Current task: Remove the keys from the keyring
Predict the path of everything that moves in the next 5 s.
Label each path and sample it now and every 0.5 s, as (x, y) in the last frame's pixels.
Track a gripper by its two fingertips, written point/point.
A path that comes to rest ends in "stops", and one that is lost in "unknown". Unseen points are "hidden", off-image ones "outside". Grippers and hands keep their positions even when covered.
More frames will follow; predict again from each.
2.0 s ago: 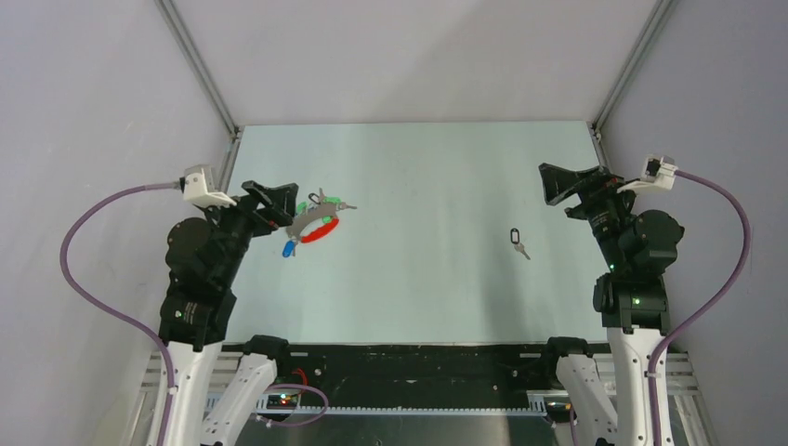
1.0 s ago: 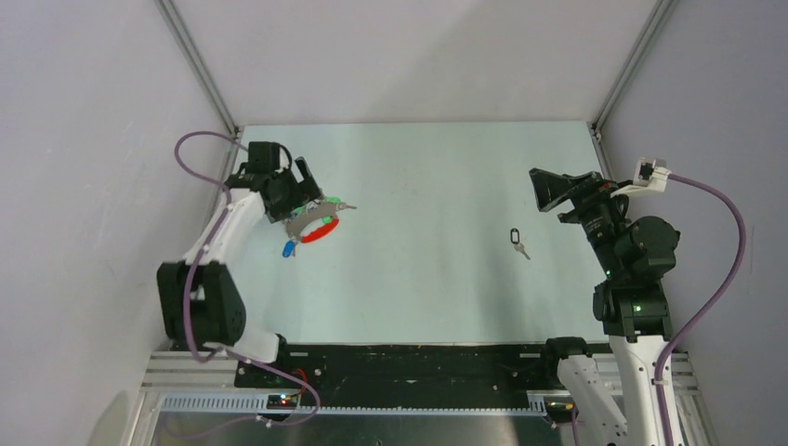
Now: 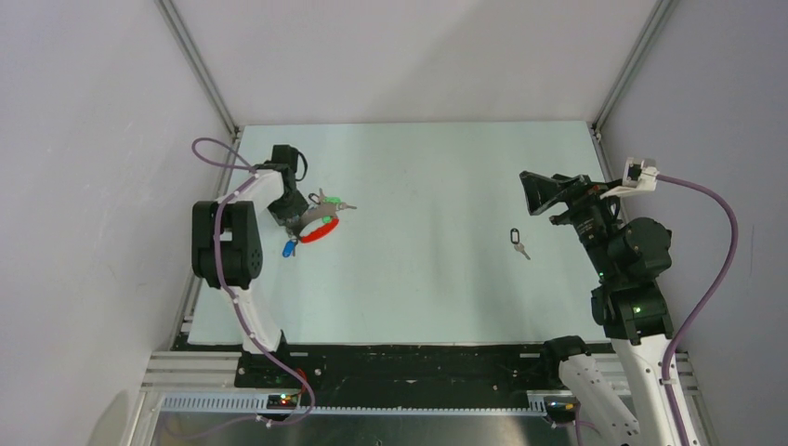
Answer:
metal key holder with red handle and tagged keys: (315, 222) (315, 222) (317, 221) (327, 223) (344, 230) (346, 220) (364, 226) (369, 248) (381, 259) (388, 265) (391, 266)
robot's left gripper: (285, 224)/(297, 216) (293, 223)/(293, 223) (261, 208)/(280, 191) (309, 224)/(309, 224) (335, 222)/(335, 222) (341, 199)/(341, 199) (361, 191)/(361, 191) (372, 218)/(372, 218) (385, 248)/(385, 248) (386, 249)/(386, 249) (387, 257)/(387, 257)
robot's right gripper: (523, 171)/(554, 174) (527, 173)/(558, 175) (526, 173)/(556, 175) (531, 173)/(561, 174) (520, 170)/(549, 172) (448, 198)/(472, 191) (420, 214)/(442, 196) (414, 227)/(424, 200) (403, 246)/(406, 220) (404, 252)/(406, 231) (408, 246)/(411, 221)

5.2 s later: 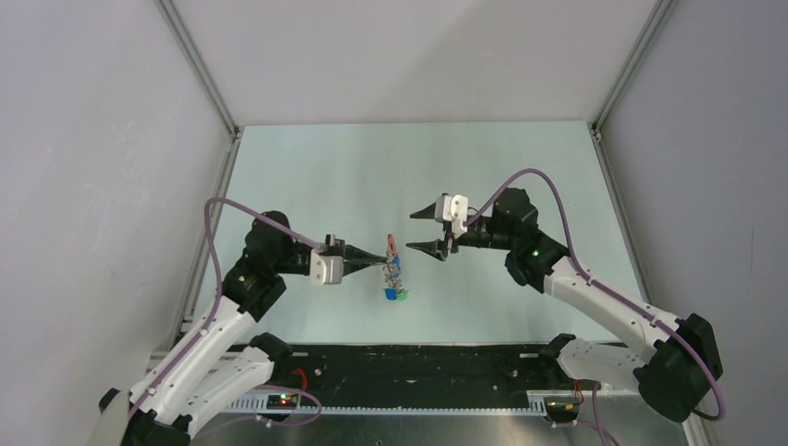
metal key holder with red handle and tagged keys: (393, 267) (391, 277) (381, 282) (371, 268) (389, 212) (400, 159) (396, 149) stops
robot's left gripper: (388, 261)/(388, 261) (388, 269)/(388, 269) (389, 270)/(389, 270) (386, 263)/(386, 263) (379, 230)/(383, 251) (378, 204)/(387, 219) (406, 220)/(413, 240) (402, 199)/(414, 219) (413, 194)/(417, 199) (403, 186)/(414, 200) (395, 197)/(407, 218)
robot's right gripper: (407, 243)/(410, 217) (399, 258)/(398, 230) (391, 273)/(385, 248) (391, 266)/(391, 266) (406, 216)/(406, 216) (420, 157)/(420, 157) (413, 160)/(413, 160) stops

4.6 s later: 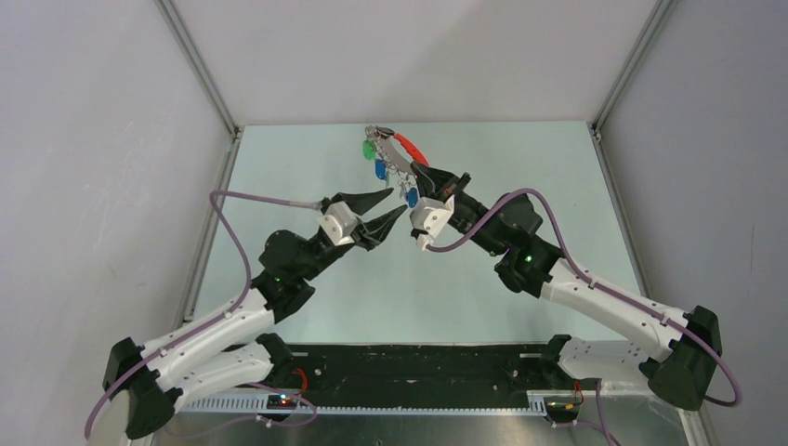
metal key holder with red handle and tagged keys: (395, 152) (393, 152) (393, 152) (393, 153) (393, 155) (394, 155) (396, 154) (393, 165) (382, 196) (376, 231) (383, 214)
robot's left gripper: (394, 189)/(406, 204) (403, 199)/(414, 221) (408, 186)/(421, 209) (402, 180)/(417, 201) (416, 187)/(423, 198) (418, 189)/(423, 196) (418, 191)/(423, 199) (421, 196)/(421, 196) (391, 206)/(391, 206) (366, 213)/(366, 213) (361, 195)/(361, 195)
robot's right gripper: (411, 163)/(411, 163) (411, 163)/(411, 163) (410, 164)/(410, 164) (410, 165)/(410, 165) (410, 166)/(410, 166) (411, 166)/(411, 166) (413, 165)/(413, 165) (413, 165)/(413, 165) (421, 201)/(433, 180) (426, 228)/(437, 208) (417, 221)/(426, 202)

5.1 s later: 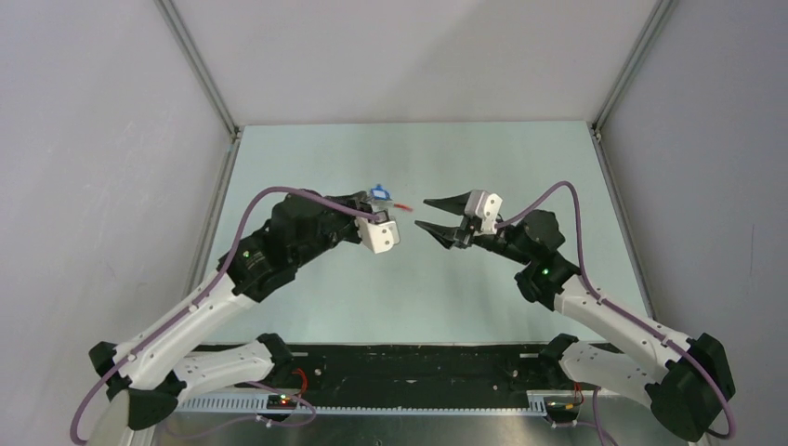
metal key holder with red handle and tagged keys: (385, 202) (390, 248) (402, 216) (386, 226) (389, 250) (387, 243) (390, 237) (389, 251) (400, 253) (394, 248) (391, 259)
robot's left gripper: (366, 195)/(366, 195) (387, 204)/(387, 204) (385, 205)/(385, 205) (383, 205)/(383, 205) (385, 209)/(385, 209) (386, 211)/(386, 211) (383, 210)/(383, 210) (386, 217)/(386, 217) (389, 219)/(389, 219) stops
robot's right gripper: (416, 219)/(424, 200) (410, 221)/(415, 205) (400, 224)/(403, 210) (387, 226)/(389, 215) (383, 233)/(384, 226) (383, 230)/(384, 225) (387, 228)/(387, 228) (389, 237)/(389, 237) (388, 234)/(388, 234) (387, 227)/(387, 227) (400, 232)/(404, 220)

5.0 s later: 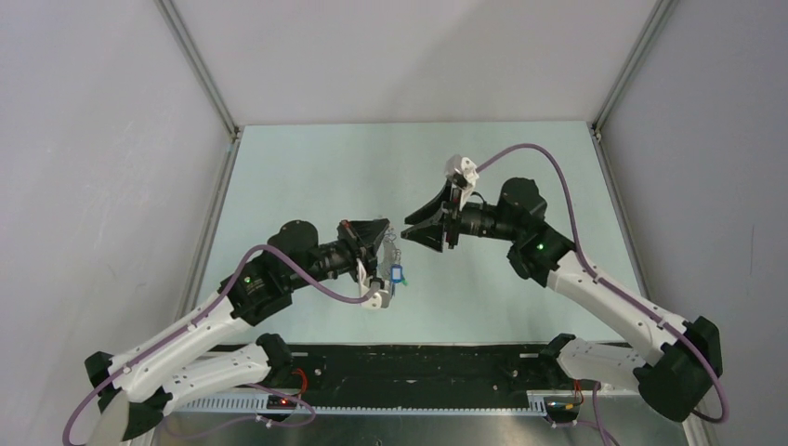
robot's right gripper: (402, 232)/(405, 220) (407, 228)/(409, 213) (400, 242)/(400, 230) (395, 247)/(395, 239) (394, 249)/(393, 244) (393, 247)/(393, 247) (391, 249)/(391, 249) (383, 246)/(383, 246) (389, 250)/(389, 241) (407, 254)/(408, 238) (400, 237)/(401, 224)

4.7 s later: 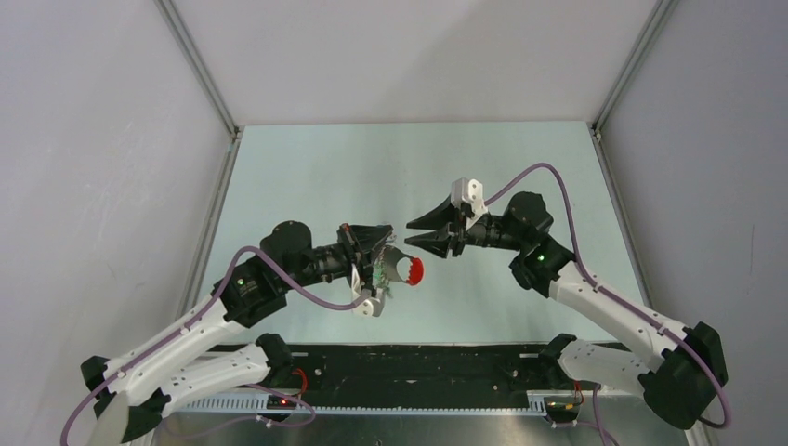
robot's right gripper: (405, 238)/(406, 225) (396, 242)/(396, 230) (390, 243)/(390, 241) (392, 240)/(392, 240) (396, 225)/(396, 225) (408, 220)/(411, 213) (400, 238)/(402, 227) (395, 246)/(396, 235) (388, 248)/(388, 239) stops

